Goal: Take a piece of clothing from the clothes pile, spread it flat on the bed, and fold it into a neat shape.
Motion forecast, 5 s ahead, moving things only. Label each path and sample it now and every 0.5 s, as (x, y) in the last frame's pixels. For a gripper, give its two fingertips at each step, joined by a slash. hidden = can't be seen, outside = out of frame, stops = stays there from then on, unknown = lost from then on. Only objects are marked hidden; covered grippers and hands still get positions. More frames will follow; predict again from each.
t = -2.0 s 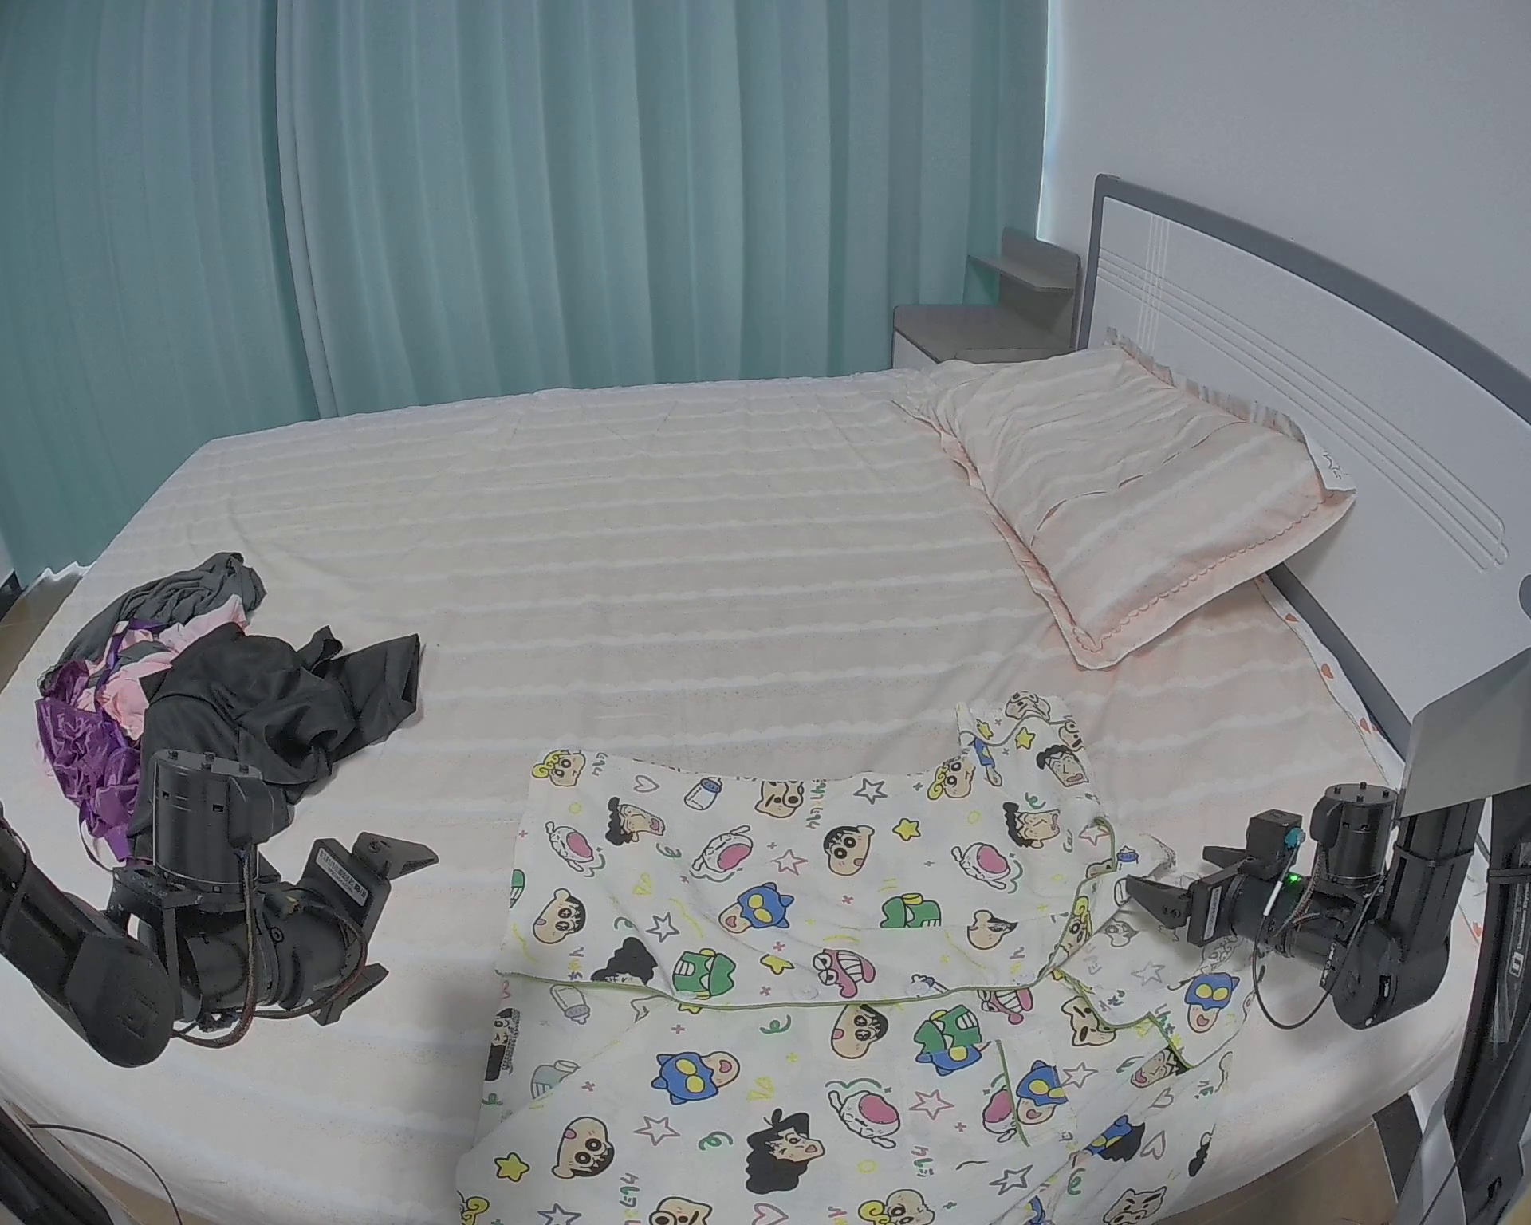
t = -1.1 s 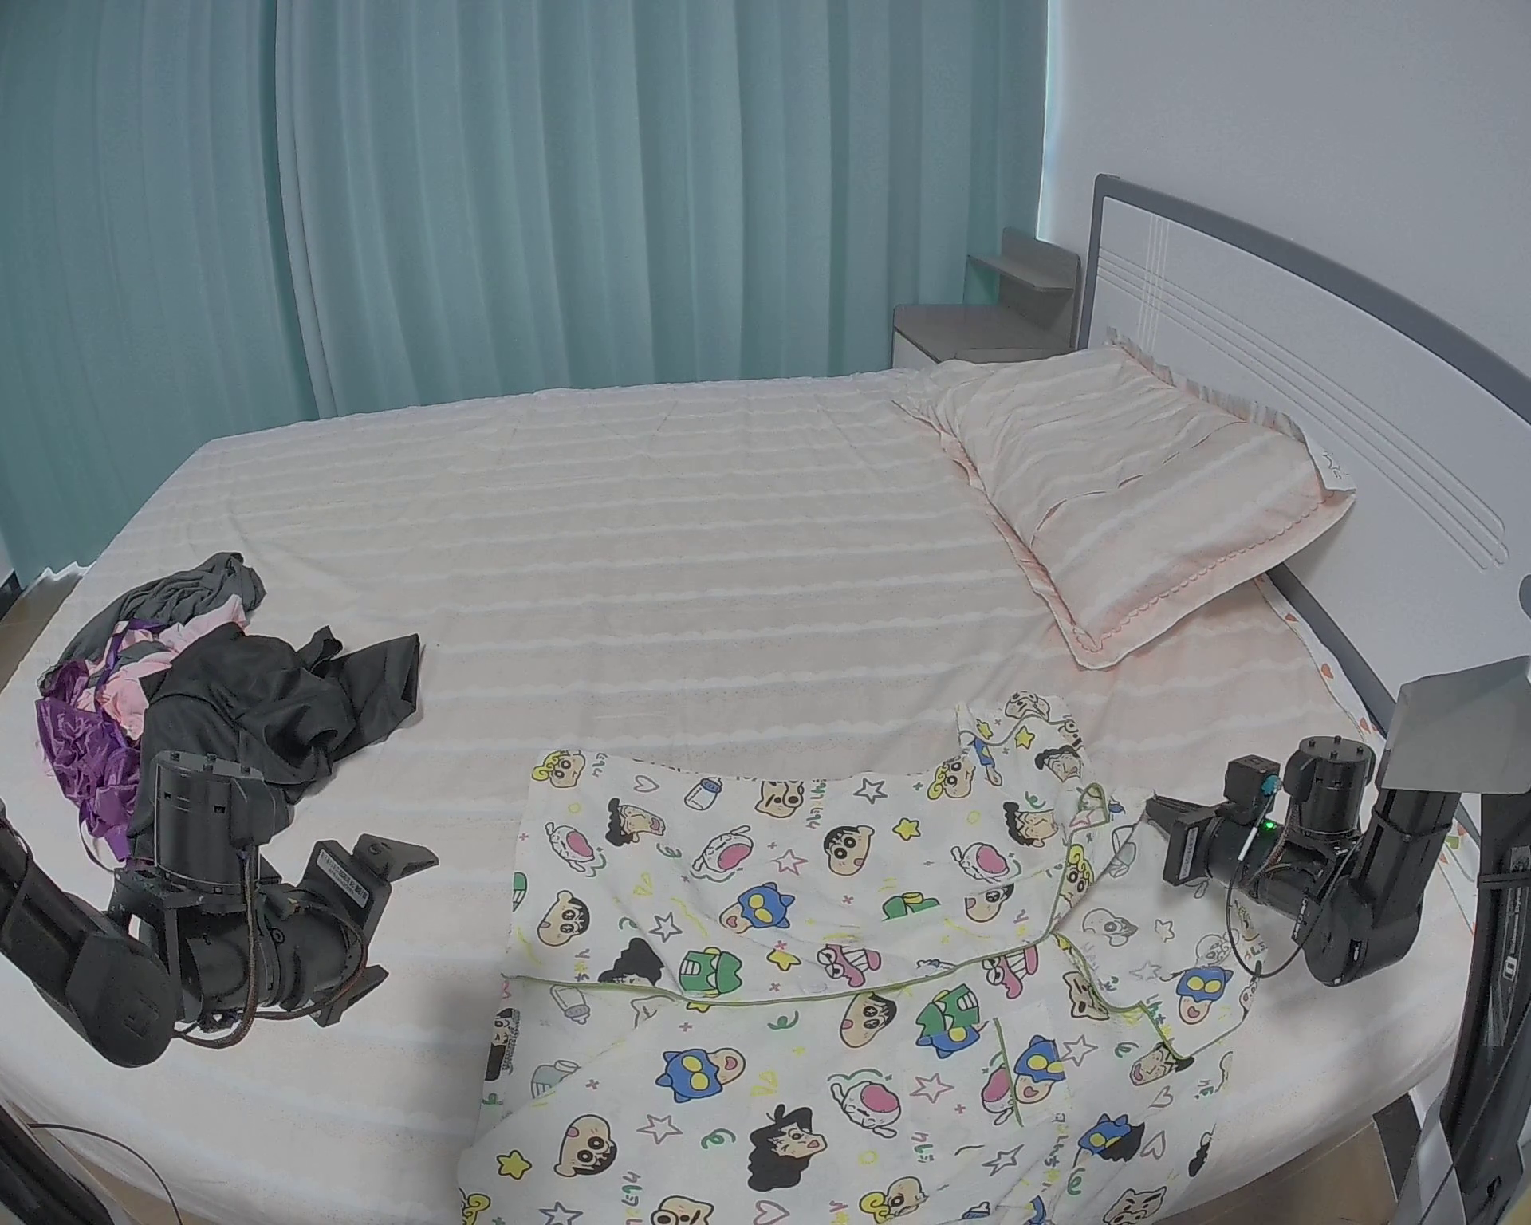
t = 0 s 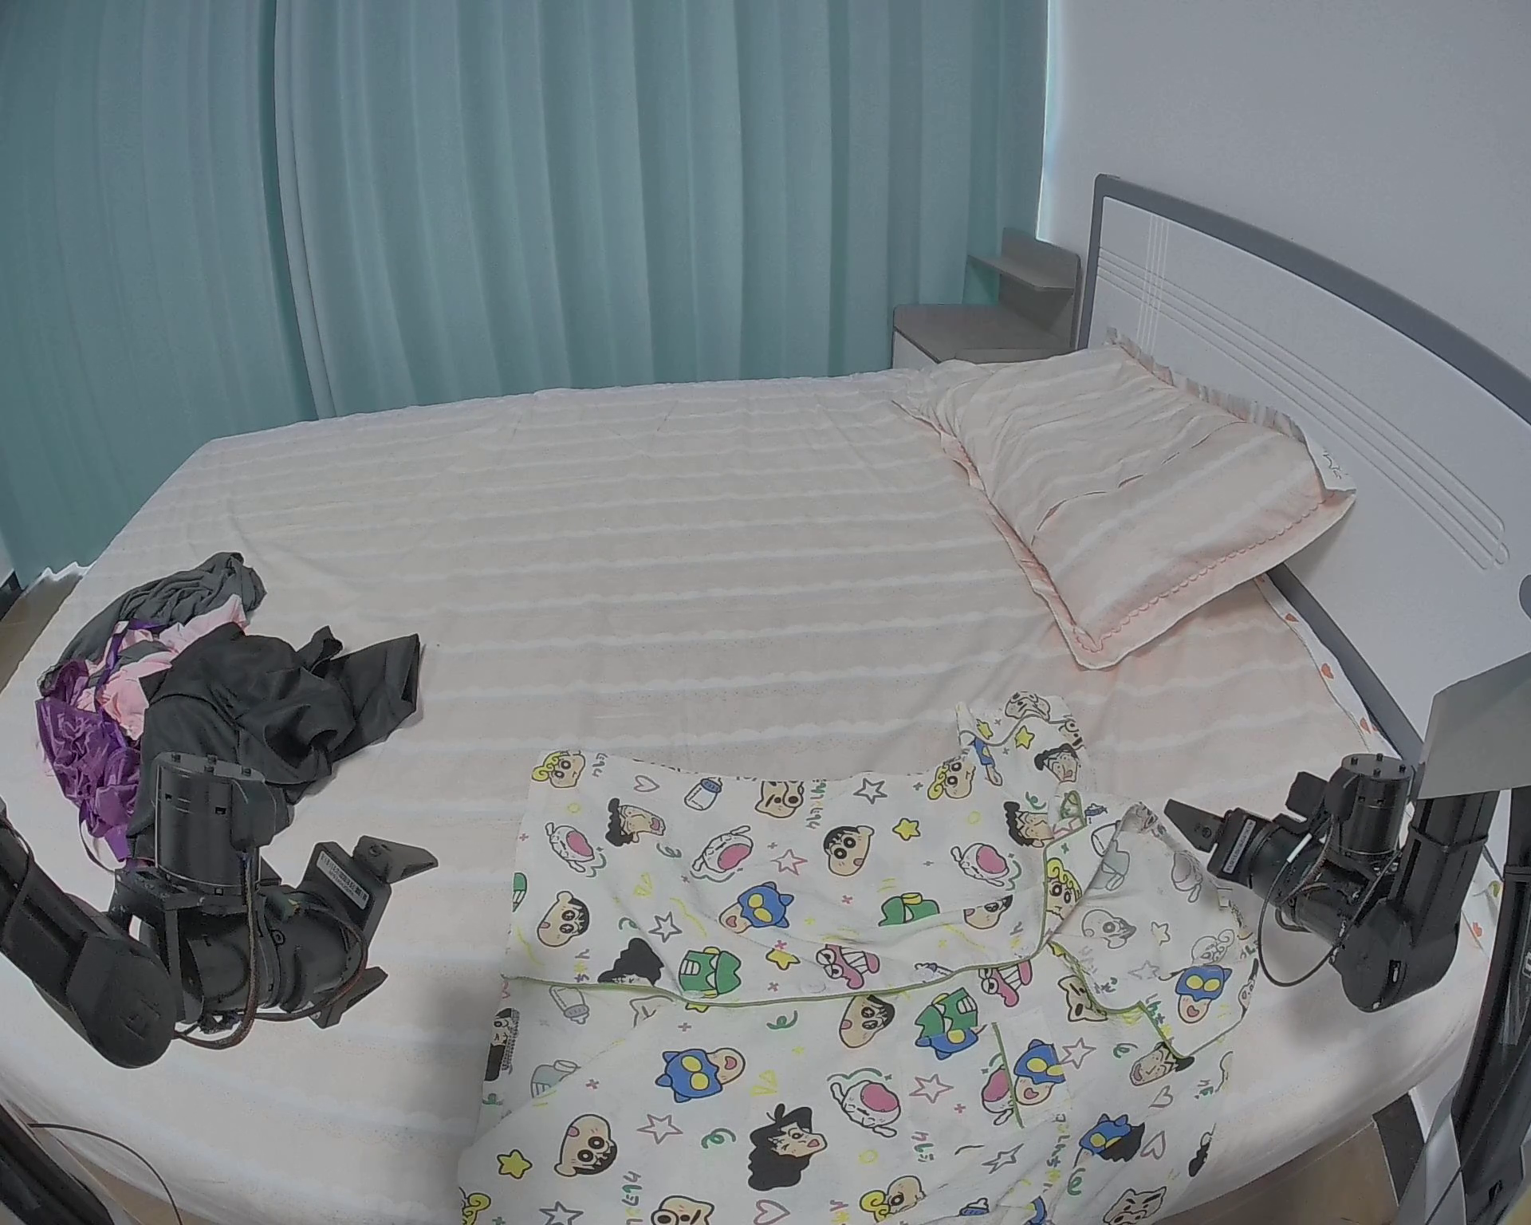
robot's right gripper: (1173, 806)/(1241, 830) (1139, 795)/(1189, 855) (1123, 801)/(1170, 865) (1093, 871)/(1147, 929) (1080, 891)/(1139, 945) (1151, 828)/(1212, 878) (1216, 821)/(1268, 873) (1164, 844)/(1218, 896) (1118, 902)/(1179, 947) (1132, 876)/(1193, 923) (1197, 854)/(1257, 894)

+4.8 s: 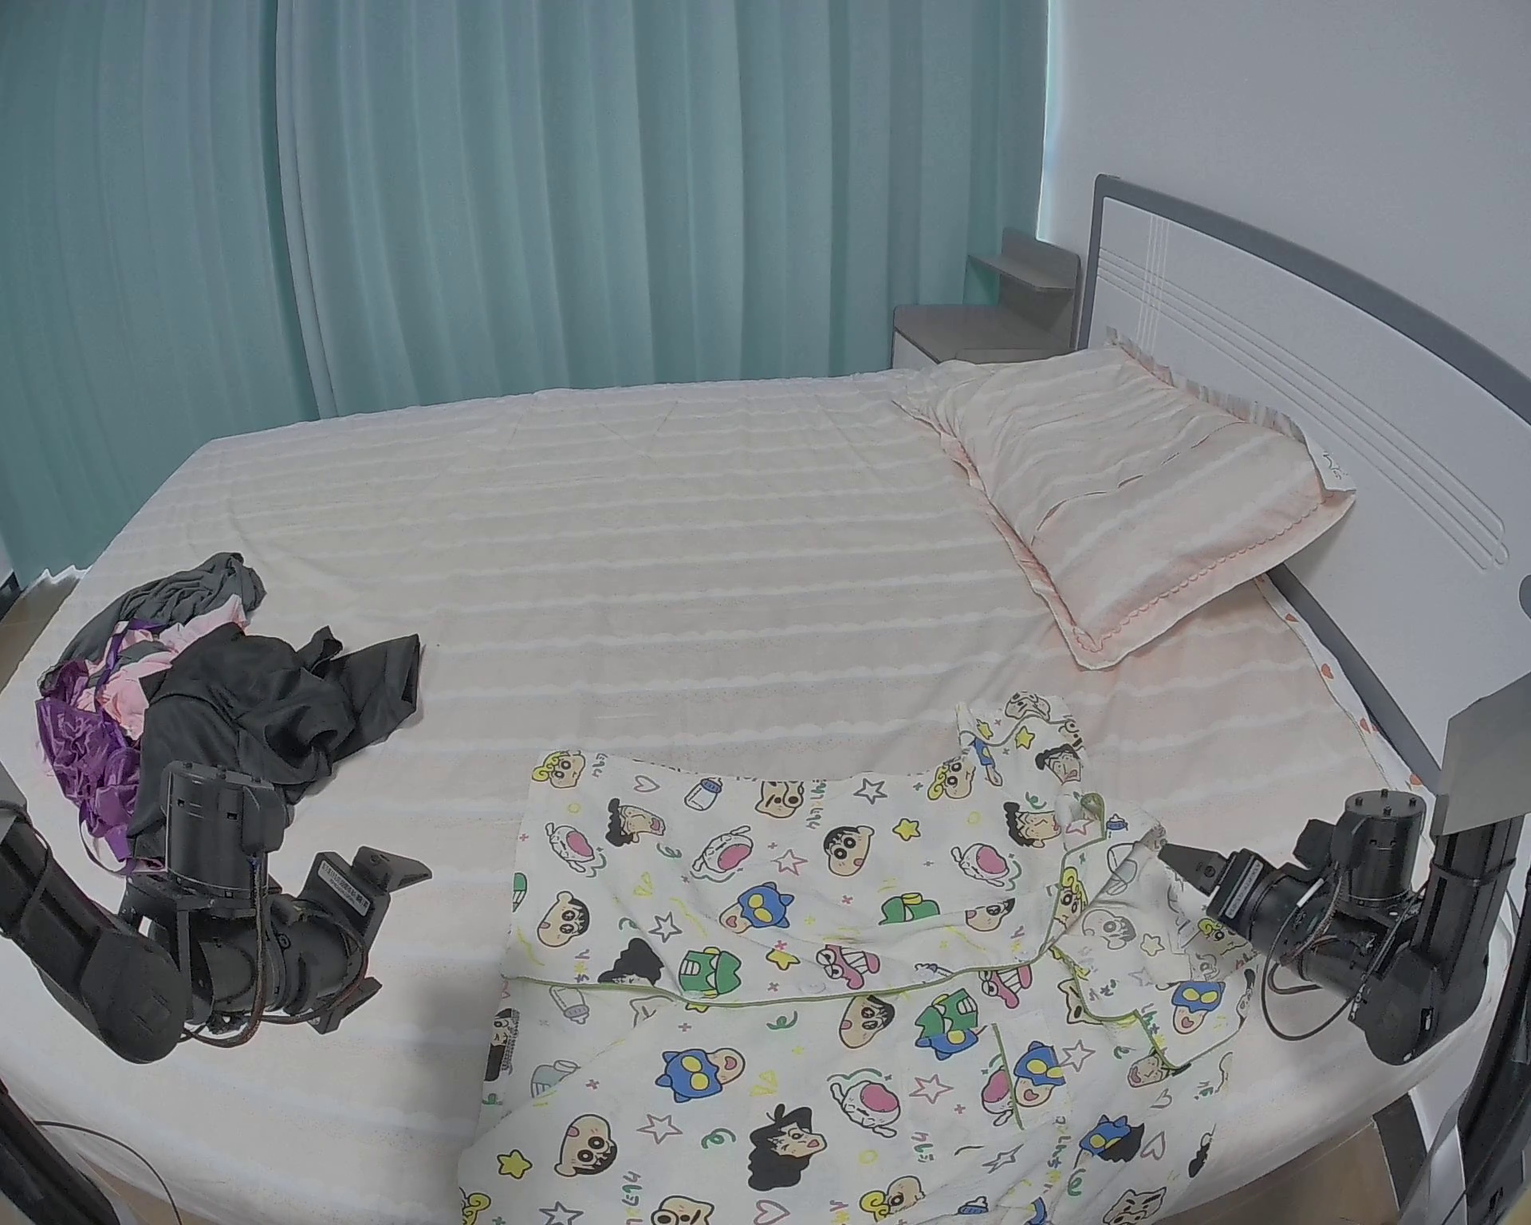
robot's left gripper: (377, 979)/(425, 875) (377, 982)/(425, 877) (378, 981)/(426, 877) (378, 981)/(426, 877) (377, 980)/(425, 876) (377, 982)/(426, 878) (403, 993)/(457, 892) (496, 1078)/(579, 1000) (509, 1095)/(617, 1061) (522, 1088)/(634, 1106) (525, 1120)/(616, 1137)
robot's right gripper: (1168, 851)/(1230, 895) (1194, 899)/(1254, 923) (1168, 883)/(1219, 911) (1195, 895)/(1198, 897) (1249, 865)/(1251, 867) (1268, 862)/(1270, 864) (1278, 802)/(1323, 851) (1254, 801)/(1287, 876) (1231, 827)/(1264, 901) stops

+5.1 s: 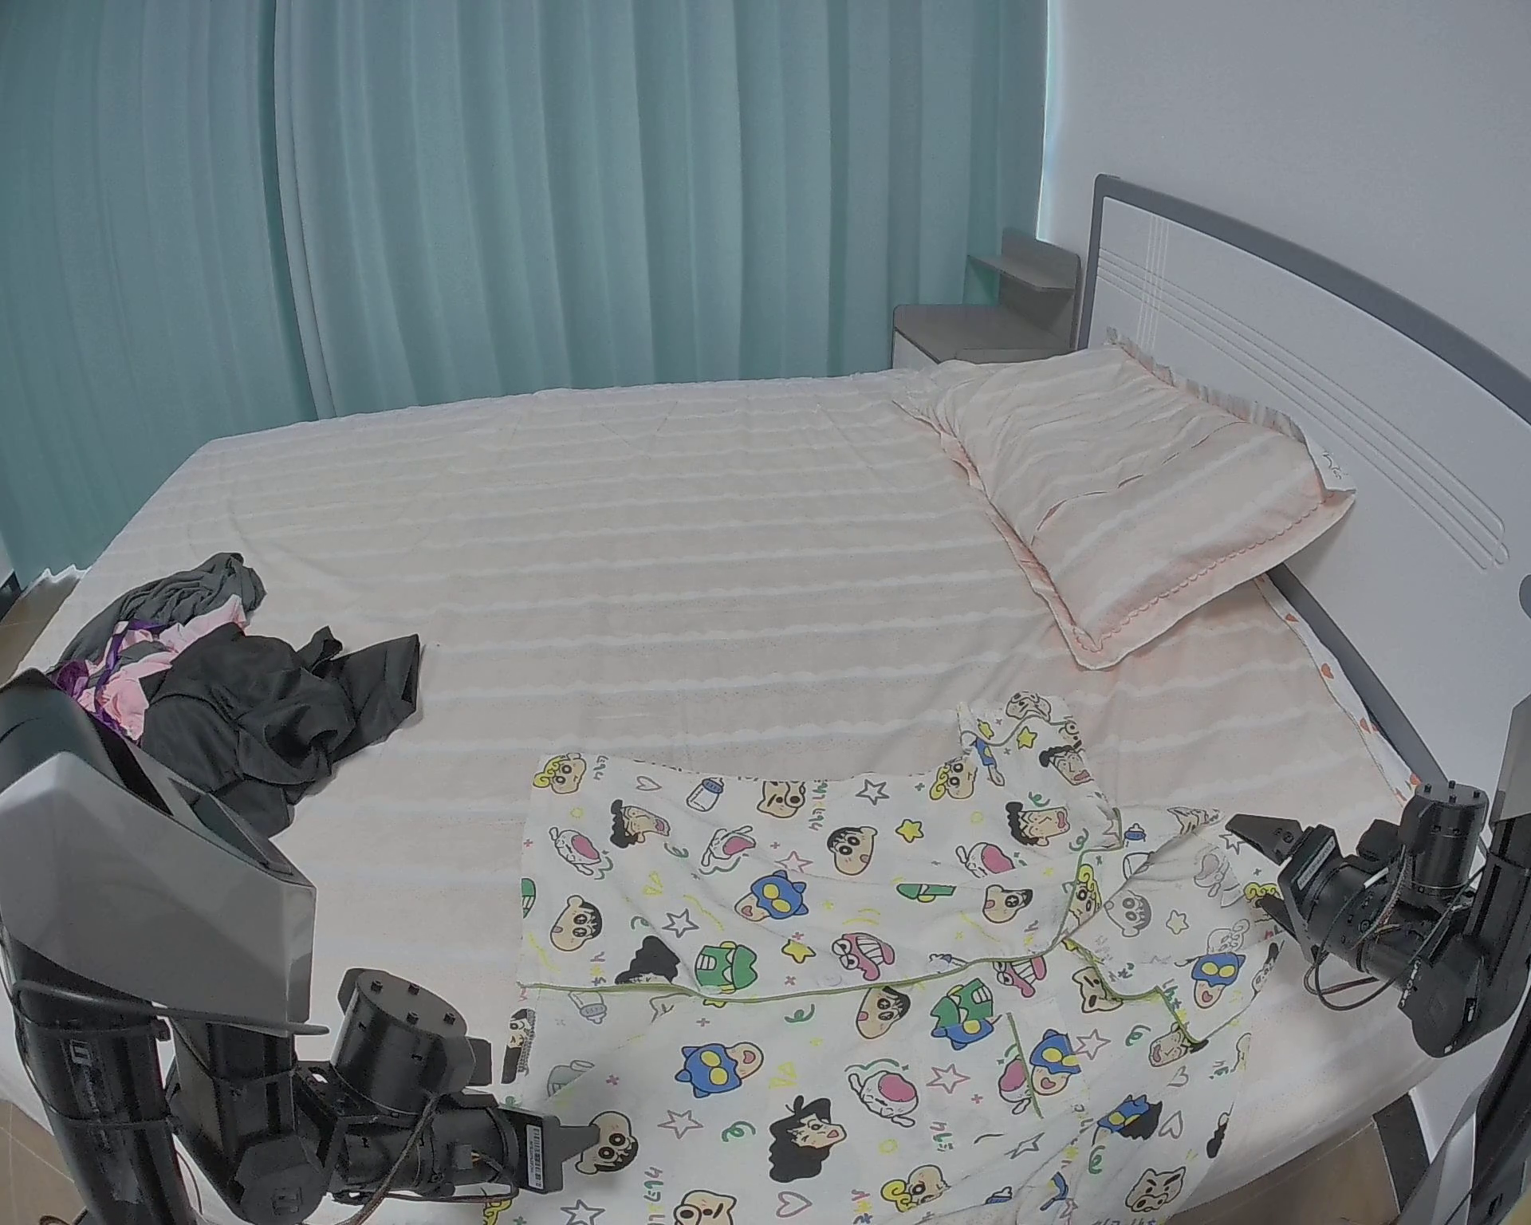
robot's left gripper: (542, 1122)/(597, 1132) (585, 1124)/(589, 1126) (640, 1168)/(644, 1170) (666, 1205)/(670, 1207) (610, 1174)/outside (636, 1155)/(765, 1203) (642, 1136)/(772, 1167) (588, 1185)/(681, 1125) (571, 1196)/(658, 1129) (549, 1194)/(646, 1140) (550, 1186)/(647, 1132)

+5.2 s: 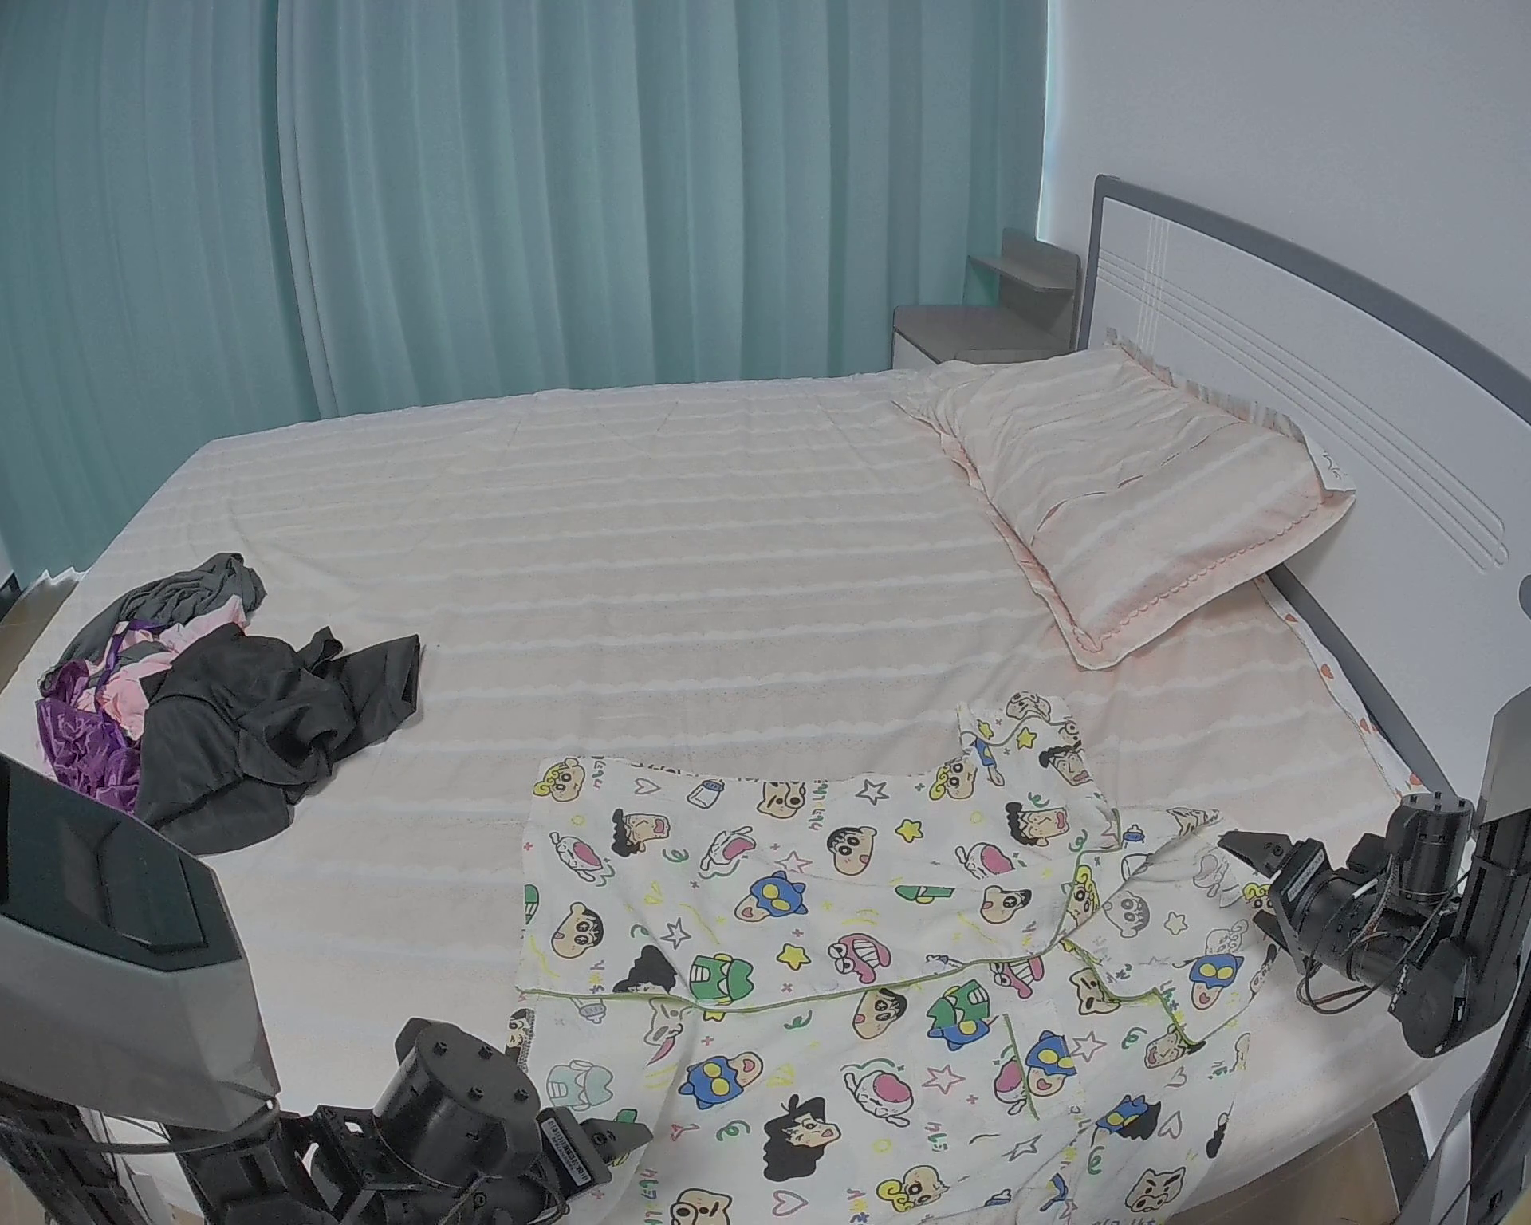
robot's left gripper: (563, 1179)/(644, 1133) (587, 1152)/(592, 1149) (545, 1075)/(550, 1074) (480, 1047)/(486, 1045) (480, 1048)/(484, 1047) (446, 1056)/(511, 1012) (460, 1040)/(540, 1000) (488, 1064)/(560, 1035) (495, 1042)/(498, 1041) (476, 1016)/(479, 1015) (394, 1034)/(465, 975)

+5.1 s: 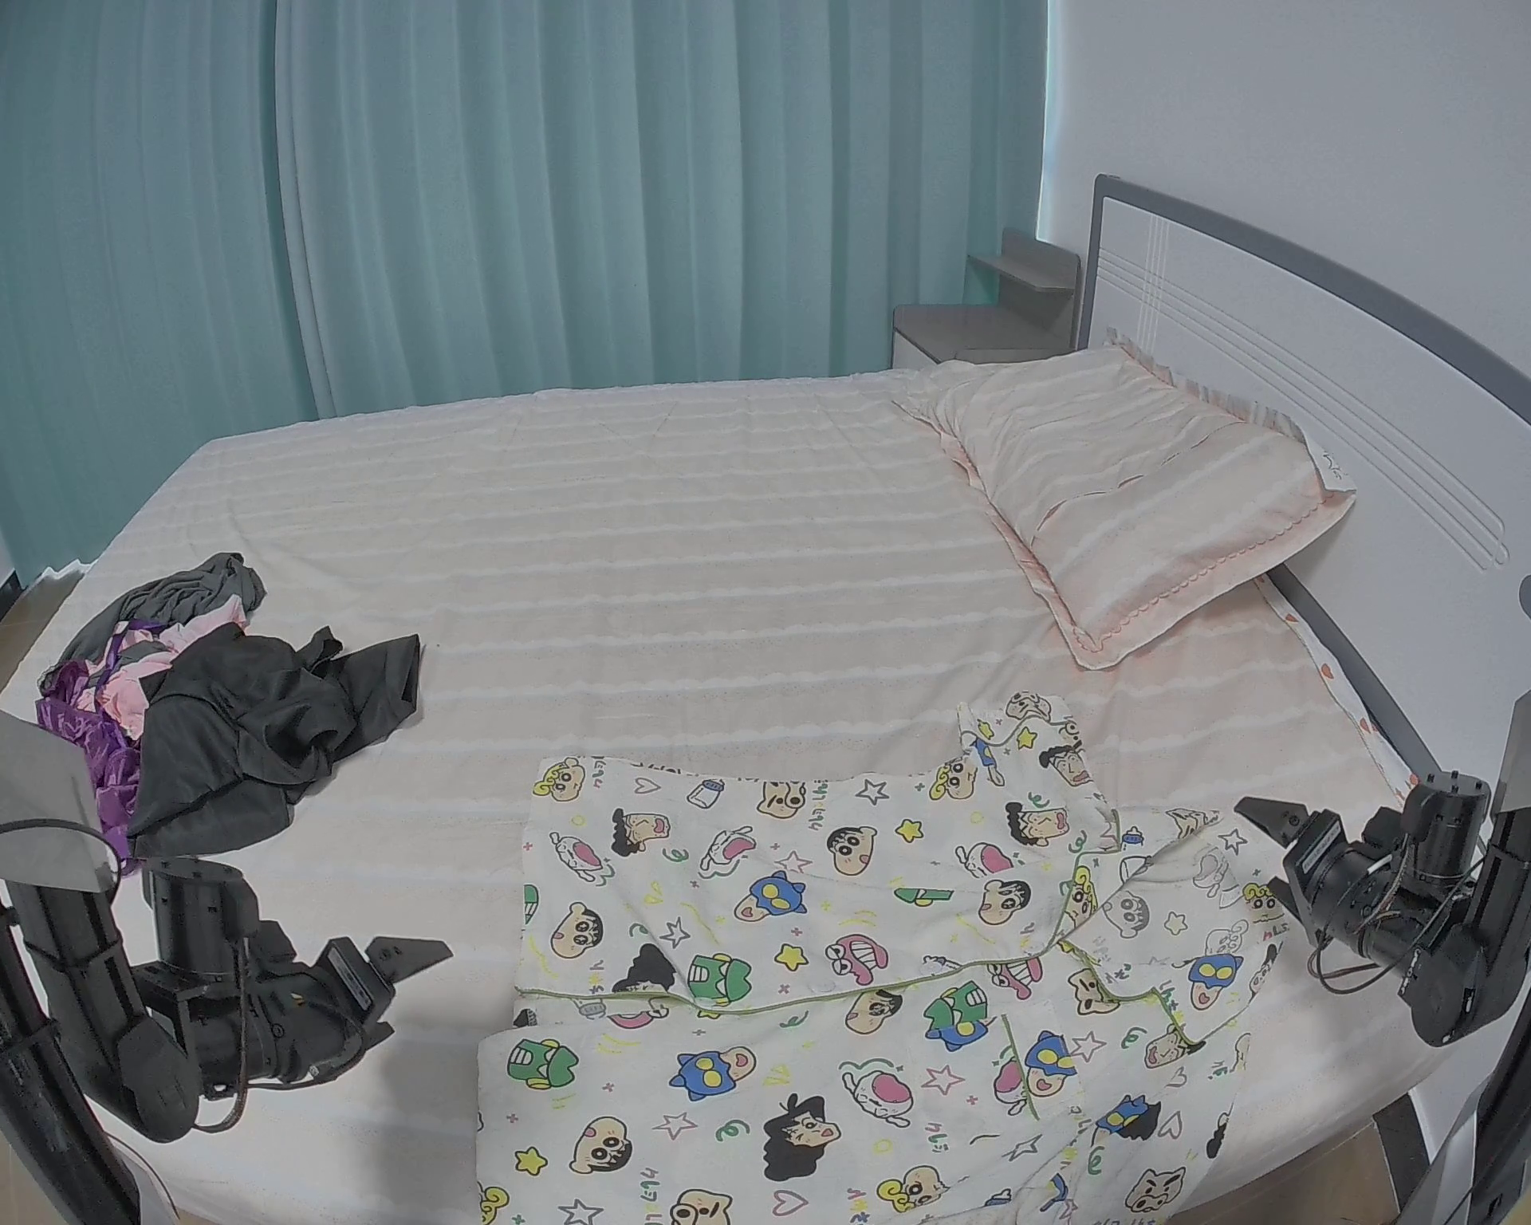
robot's left gripper: (391, 1026)/(448, 954) (381, 985)/(404, 882) (383, 977)/(393, 865) stops
robot's right gripper: (1242, 808)/(1272, 884) (1199, 683)/(1240, 757) (1085, 664)/(1143, 720) (1034, 699)/(1098, 743) (1044, 721)/(1069, 739) (1075, 692)/(1078, 694) (1086, 648)/(1096, 656) (1078, 645)/(1135, 695) (1085, 716)/(1137, 756) (1051, 710)/(1095, 740) (1101, 695)/(1103, 696)

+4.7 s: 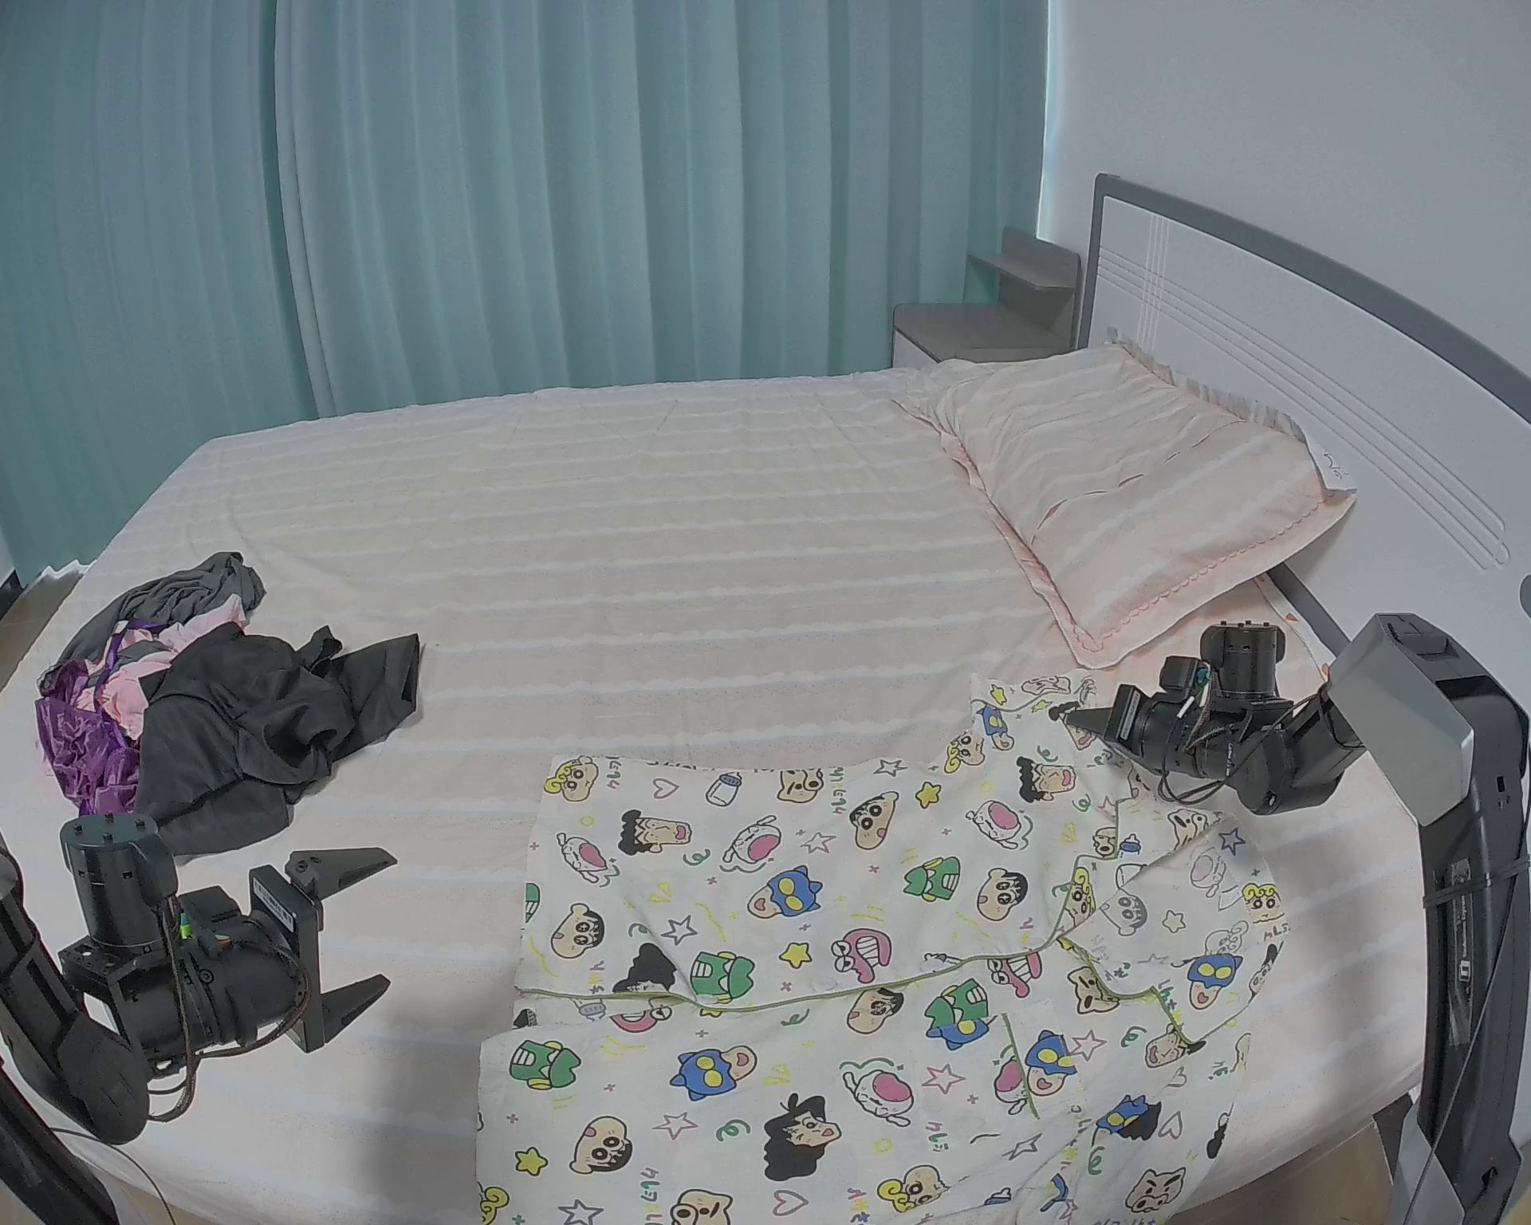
white cartoon-print shirt: (878, 988) (888, 981) (890, 981) (888, 970) (882, 946) (878, 928) (935, 928) (970, 936) (974, 957) (978, 977) (978, 981)
robot's left gripper: (384, 977)/(389, 860) (384, 976)/(388, 860) (383, 976)/(388, 860) (388, 977)/(393, 861) (395, 980)/(400, 862) (398, 982)/(403, 863) (399, 984)/(404, 866) (410, 986)/(418, 869) (435, 993)/(450, 880) (562, 921)/(632, 832) (571, 987)/(650, 906)
robot's right gripper: (1074, 718)/(1082, 723) (1107, 681)/(1109, 682) (1094, 676)/(1123, 692) (1125, 675)/(1183, 712) (1169, 680)/(1235, 731) (1186, 798)/(1243, 882) (1172, 809)/(1216, 892) (1159, 863)/(1203, 940) stops

